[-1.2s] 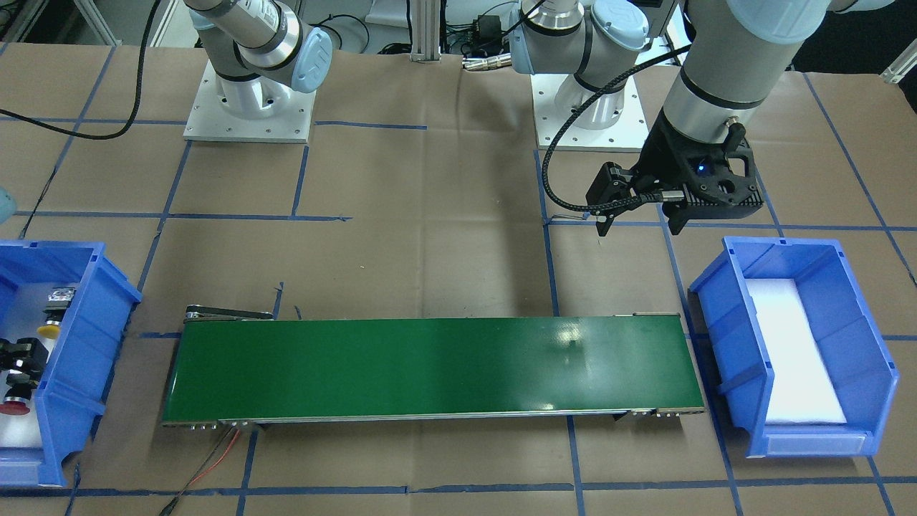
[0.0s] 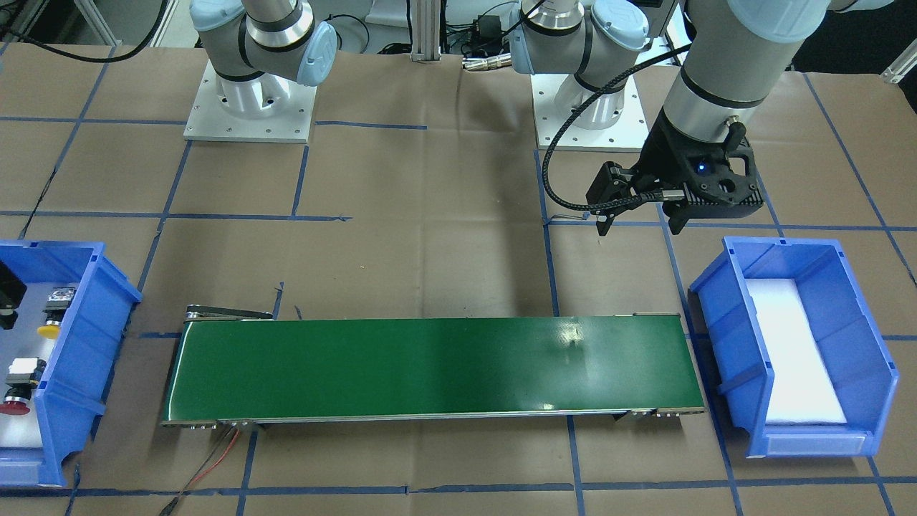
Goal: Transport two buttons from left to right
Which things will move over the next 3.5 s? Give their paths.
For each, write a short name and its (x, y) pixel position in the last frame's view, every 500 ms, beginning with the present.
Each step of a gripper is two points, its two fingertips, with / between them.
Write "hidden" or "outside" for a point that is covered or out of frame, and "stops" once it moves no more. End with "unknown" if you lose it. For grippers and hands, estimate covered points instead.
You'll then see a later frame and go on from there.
robot's right gripper: (3, 325)/outside (110, 259)/(30, 248) (225, 184)/(147, 174) (242, 183)/(166, 175) (245, 186)/(170, 178) (254, 191)/(181, 183) stops

